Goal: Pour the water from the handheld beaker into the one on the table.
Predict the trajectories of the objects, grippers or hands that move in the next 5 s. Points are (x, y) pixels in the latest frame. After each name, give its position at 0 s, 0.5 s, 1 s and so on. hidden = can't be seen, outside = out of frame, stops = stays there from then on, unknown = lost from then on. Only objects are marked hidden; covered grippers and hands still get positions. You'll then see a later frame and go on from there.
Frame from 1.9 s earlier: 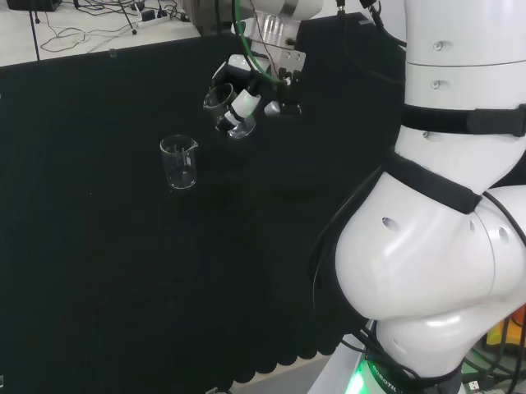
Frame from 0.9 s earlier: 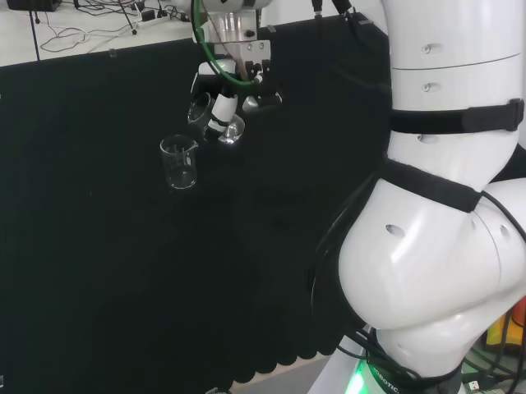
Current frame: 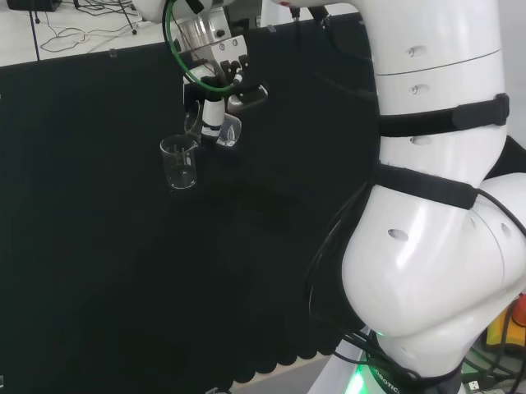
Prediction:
clear glass beaker: (212, 124) (208, 123) (205, 123) (204, 122) (203, 122) stops

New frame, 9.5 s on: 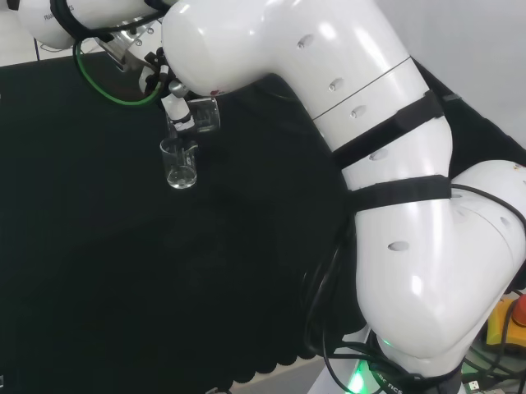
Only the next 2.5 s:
clear glass beaker: (193, 117) (195, 116) (195, 114) (196, 110) (203, 106) (205, 105)
robot's hand: (185, 129) (187, 128) (186, 126) (186, 122) (190, 116) (192, 115)

